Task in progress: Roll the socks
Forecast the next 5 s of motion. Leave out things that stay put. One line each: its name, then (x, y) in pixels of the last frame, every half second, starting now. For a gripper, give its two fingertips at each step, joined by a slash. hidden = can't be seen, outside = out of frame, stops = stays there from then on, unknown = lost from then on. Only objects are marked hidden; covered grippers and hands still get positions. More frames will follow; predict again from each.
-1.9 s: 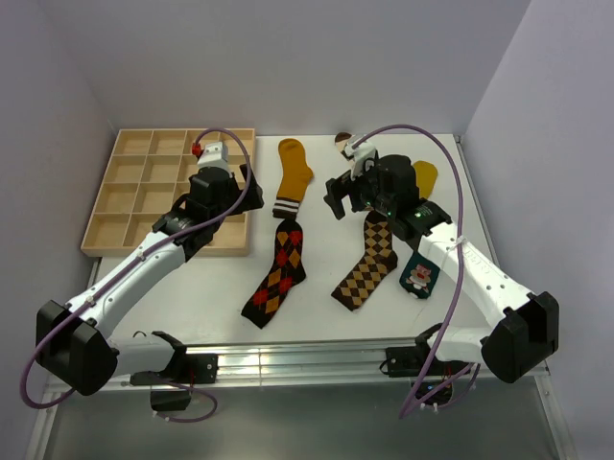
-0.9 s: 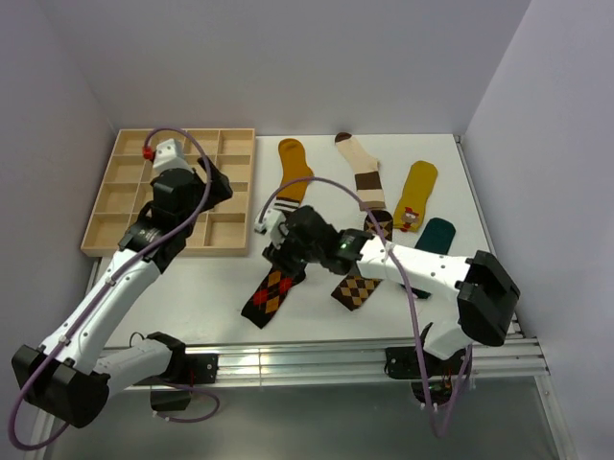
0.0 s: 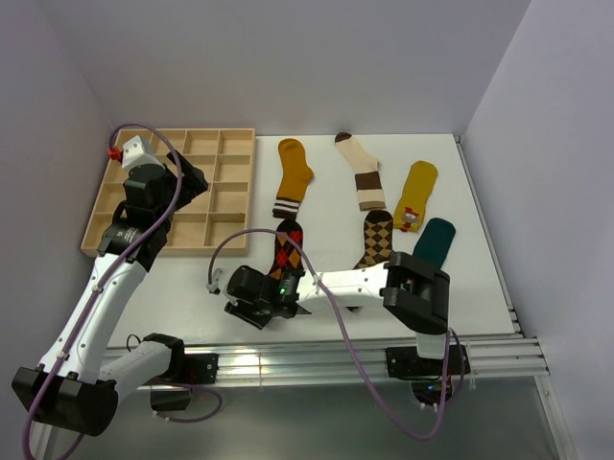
black and red argyle sock: (279, 274) (285, 268) (297, 259) (304, 255) (312, 251) (312, 251) (316, 250) stops
robot's left gripper: (172, 188)/(199, 171) (174, 188)/(201, 173) (177, 187)/(204, 172) (186, 192)/(212, 178) (190, 194)/(215, 181) (195, 195)/(220, 183) (207, 201)/(228, 192) (257, 233)/(272, 235) (301, 260)/(316, 272) (313, 271)/(325, 283) (316, 275)/(324, 283)
robot's right gripper: (248, 321)/(252, 312) (249, 327)/(254, 316) (262, 307)/(268, 297) (278, 295)/(284, 283) (291, 296)/(298, 283) (293, 299)/(299, 289) (300, 291)/(300, 290) (318, 293)/(318, 293) (325, 285)/(325, 285) stops

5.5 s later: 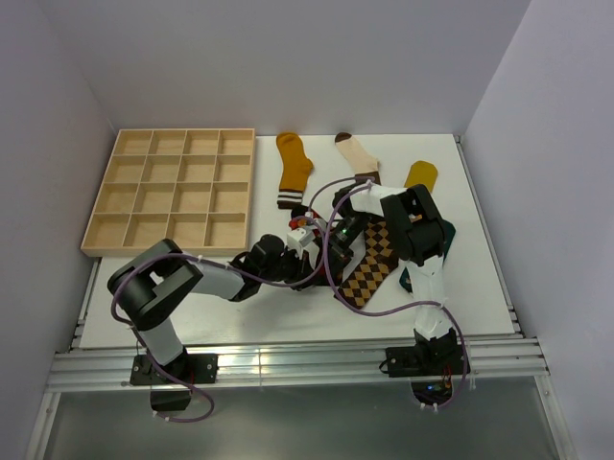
robot's left gripper: (320, 279)/(320, 279) (306, 282)/(306, 282) (310, 279)/(310, 279) (313, 281)/(313, 281) (307, 285)/(307, 285) (305, 290)/(305, 290) (305, 290)/(305, 290) (304, 290)/(304, 290) (298, 286)/(306, 285) (294, 263)/(305, 261) (305, 252)/(317, 257)
robot's right gripper: (326, 281)/(328, 281) (321, 269)/(326, 266) (325, 257)/(331, 252) (341, 241)/(348, 235) (332, 274)/(335, 261) (321, 294)/(320, 277) (315, 307)/(311, 291) (314, 296)/(312, 285) (325, 285)/(324, 282) (325, 276)/(325, 274) (333, 278)/(333, 277)

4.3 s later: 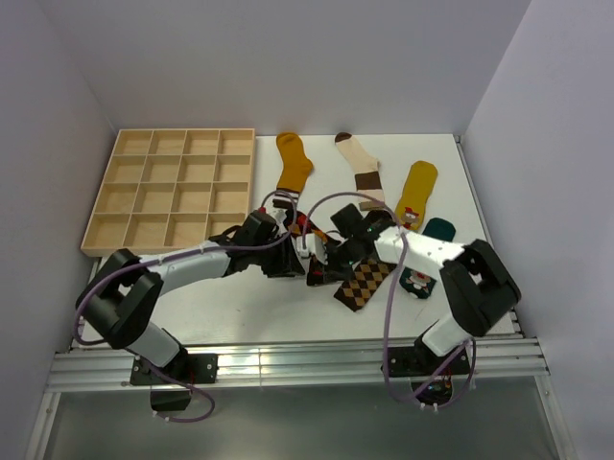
black and red argyle sock: (316, 248) (320, 248) (325, 249) (326, 251) (317, 251) (306, 252) (307, 253) (308, 254) (309, 257) stops
robot's left gripper: (294, 274)/(304, 272) (298, 255)/(309, 256) (318, 263)/(328, 269) (327, 261)/(334, 265) (313, 260)/(315, 261) (307, 263)/(311, 264) (300, 261)/(311, 266) (310, 271)/(322, 278) (321, 278)/(321, 279) (319, 286)/(319, 286) (304, 279)/(304, 279)
robot's right gripper: (325, 280)/(325, 278) (330, 273)/(330, 272) (335, 278)/(336, 278) (338, 277)/(339, 277) (331, 265)/(332, 265) (326, 279)/(327, 279) (326, 281)/(327, 281) (326, 281)/(327, 281) (326, 283)/(328, 283) (340, 262)/(345, 258) (344, 267)/(349, 256)

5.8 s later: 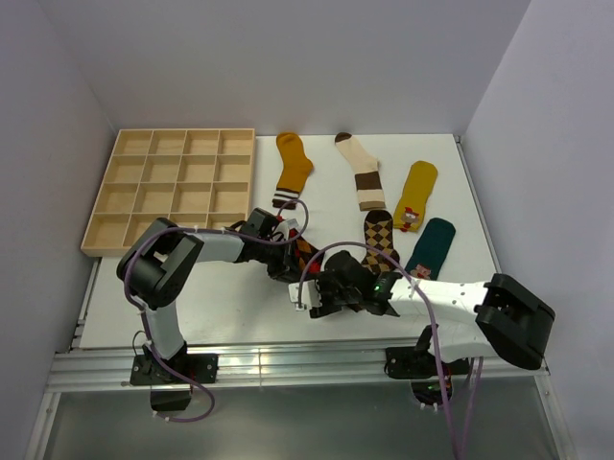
black and red argyle sock: (307, 260) (307, 260) (312, 264) (318, 267) (315, 264) (316, 263) (315, 264) (314, 270) (311, 275) (305, 271) (306, 270)
robot's left gripper: (304, 284)/(304, 284) (304, 284)/(304, 284) (296, 275)/(307, 273) (287, 270)/(297, 269) (303, 276)/(316, 282) (319, 271)/(330, 281) (320, 280)/(329, 288) (329, 289)/(329, 289) (318, 294)/(318, 294) (307, 289)/(307, 289) (308, 291)/(308, 291)
robot's right gripper: (315, 302)/(312, 283) (311, 288)/(311, 287) (321, 287)/(321, 286) (331, 296)/(331, 296) (328, 286)/(328, 286) (328, 286)/(328, 286) (331, 281)/(331, 281) (333, 282)/(335, 279) (347, 263)/(351, 251) (334, 295)/(332, 274) (324, 302)/(321, 280)

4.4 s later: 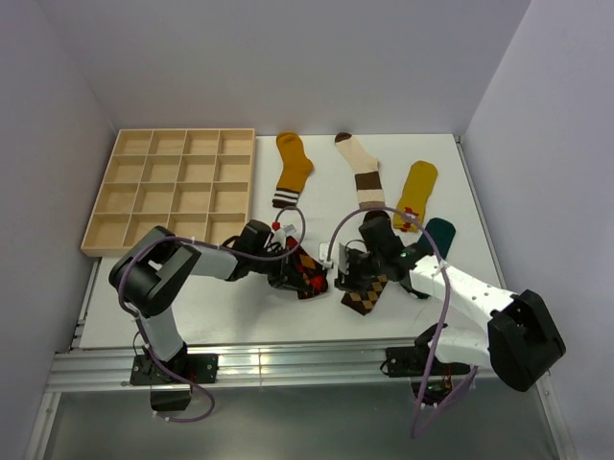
black and red argyle sock: (305, 271) (305, 270) (307, 270) (309, 270) (309, 266) (314, 266) (315, 265) (318, 265) stops
robot's left gripper: (307, 289)/(307, 289) (308, 290)/(308, 290) (308, 291)/(308, 291) (309, 291)/(309, 291) (304, 281)/(313, 279) (290, 270)/(301, 268) (300, 269)/(313, 275) (312, 265)/(324, 275) (326, 275)/(328, 276) (330, 279)/(330, 279) (323, 275)/(323, 275)
robot's right gripper: (339, 288)/(339, 268) (327, 304)/(323, 281) (320, 298)/(317, 277) (319, 296)/(316, 284) (321, 292)/(320, 287) (329, 289)/(328, 285) (326, 283)/(325, 281) (326, 281)/(326, 280) (329, 282)/(330, 281) (333, 282)/(337, 276) (344, 264)/(349, 252)

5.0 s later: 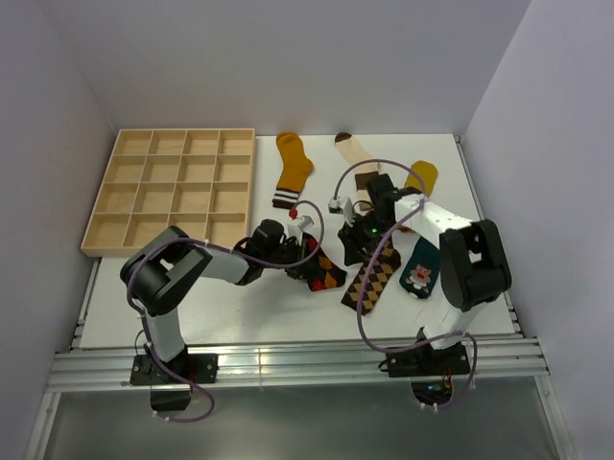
robot's left gripper: (323, 275)/(323, 275) (319, 277)/(319, 277) (318, 283)/(318, 283) (317, 284)/(317, 284) (309, 270)/(318, 269) (288, 256)/(299, 254) (264, 248)/(274, 246) (297, 267)/(310, 273) (313, 273)/(324, 282) (320, 278)/(326, 282) (317, 276)/(322, 278)
robot's right gripper: (345, 264)/(349, 252) (345, 288)/(344, 266) (330, 300)/(325, 277) (325, 290)/(323, 283) (327, 287)/(325, 282) (335, 296)/(334, 291) (326, 287)/(325, 284) (324, 288)/(324, 286) (325, 287)/(325, 285) (327, 287)/(329, 284) (331, 259)/(337, 251)

